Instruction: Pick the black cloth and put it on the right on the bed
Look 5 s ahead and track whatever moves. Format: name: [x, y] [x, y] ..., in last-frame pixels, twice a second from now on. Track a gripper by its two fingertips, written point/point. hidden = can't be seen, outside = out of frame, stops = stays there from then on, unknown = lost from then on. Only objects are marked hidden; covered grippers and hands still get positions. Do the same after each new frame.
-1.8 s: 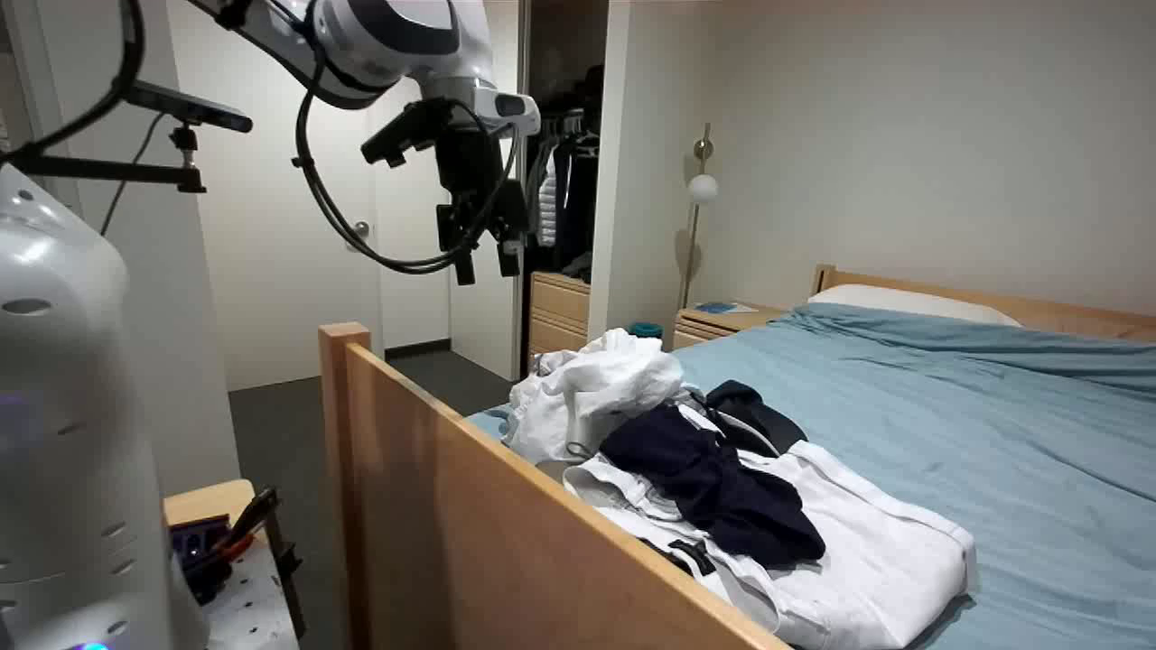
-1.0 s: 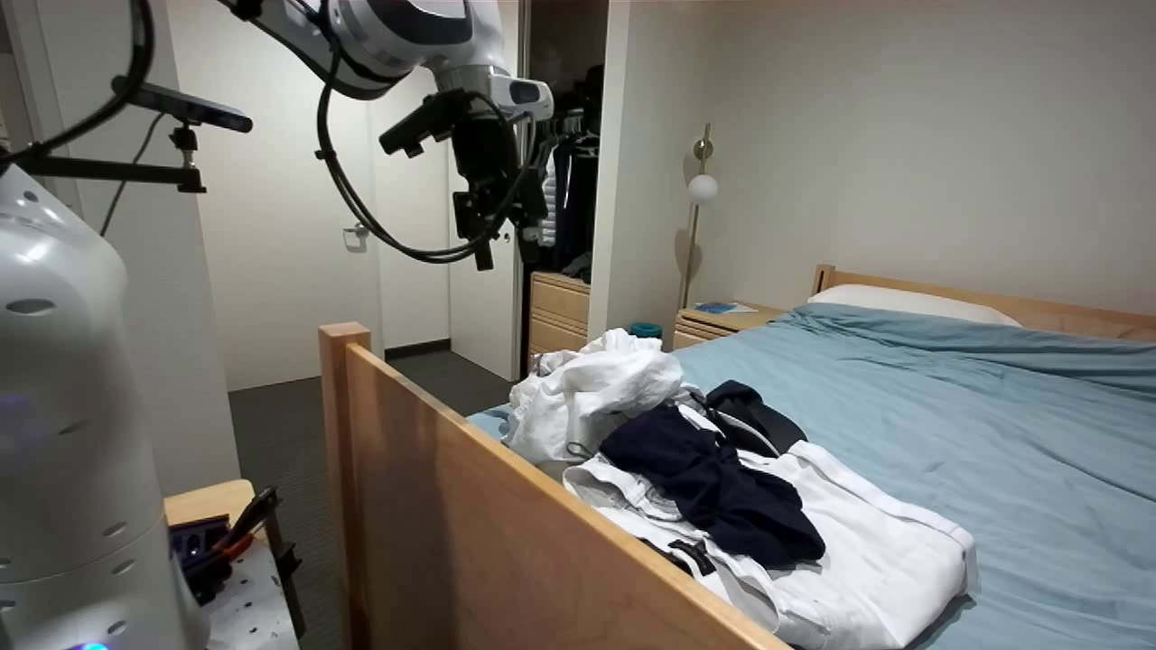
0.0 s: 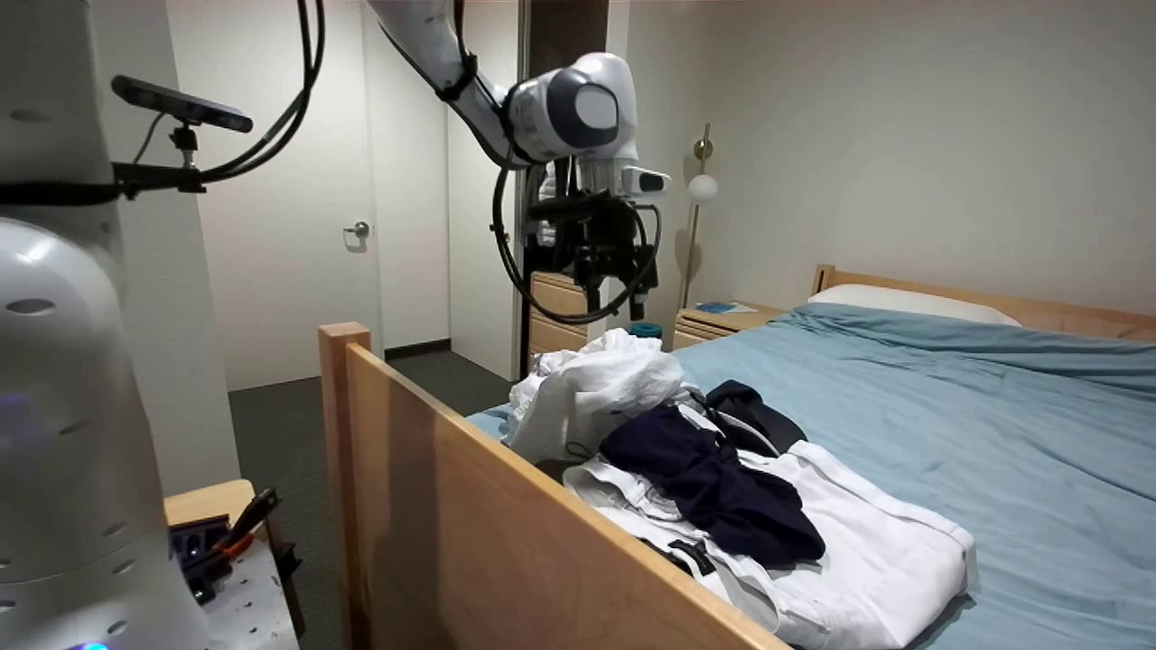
black cloth: [715, 486] [715, 486] [715, 486] [715, 486] [715, 486] [715, 486] [715, 487] [715, 489] [719, 489] [739, 489] [769, 489]
gripper: [636, 320]/[597, 315] [659, 395]/[629, 377] [664, 416]/[641, 388] [673, 424]/[646, 397] [673, 425]/[646, 399] [664, 426]/[640, 402] [661, 447]/[645, 426] [656, 455]/[650, 446] [662, 455]/[660, 452] [704, 449]/[703, 446] [787, 440]/[787, 436]

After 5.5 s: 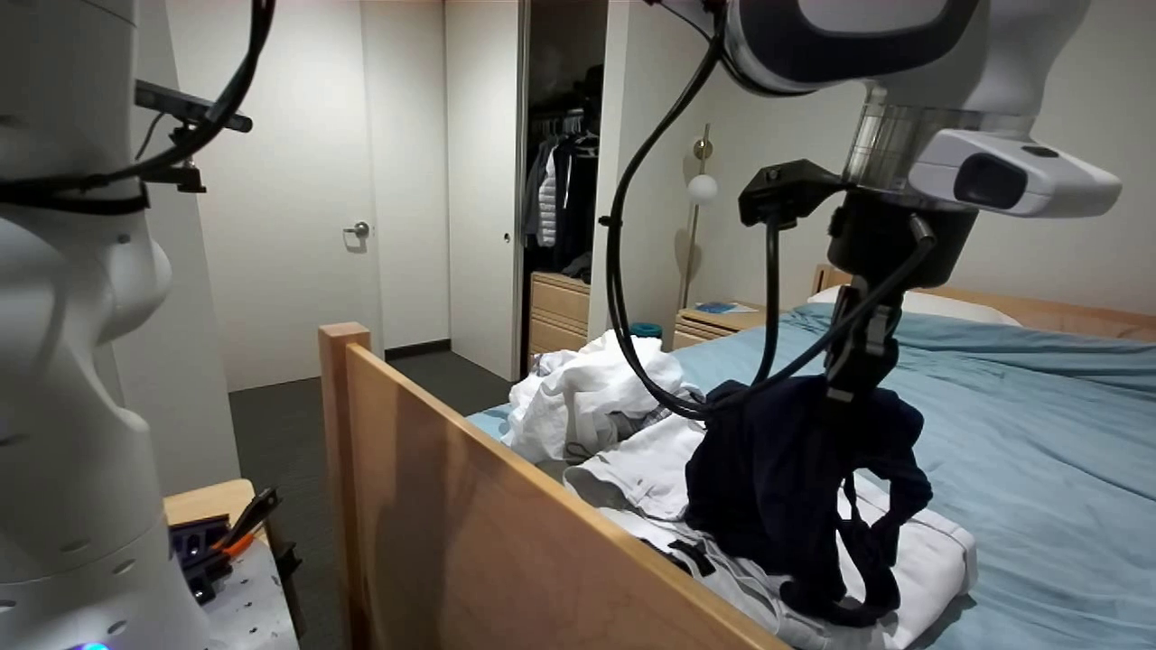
black cloth: [802, 489] [914, 497] [1026, 506] [1053, 522] [1080, 538] [1103, 550] [1099, 502] [1079, 355] [1077, 294] [1091, 302] [1106, 344]
gripper: [827, 421]/[827, 416] [914, 421]/[914, 416] outside outside outside outside outside outside outside outside outside

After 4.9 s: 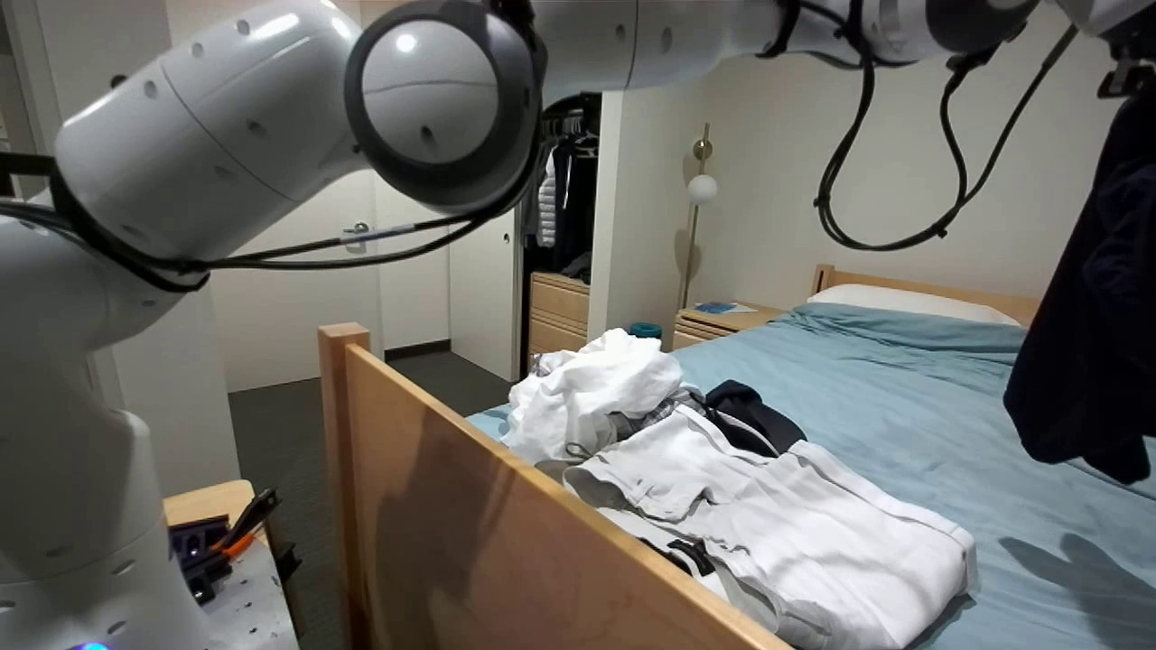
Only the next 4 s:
black cloth: [1105, 318] [1097, 423] [1101, 400] [1069, 392] [1048, 452] [1048, 510] [1048, 558] stops
gripper: outside outside outside outside [1125, 224]/[1140, 206] [1085, 238]/[1131, 197] [1134, 191]/outside outside outside

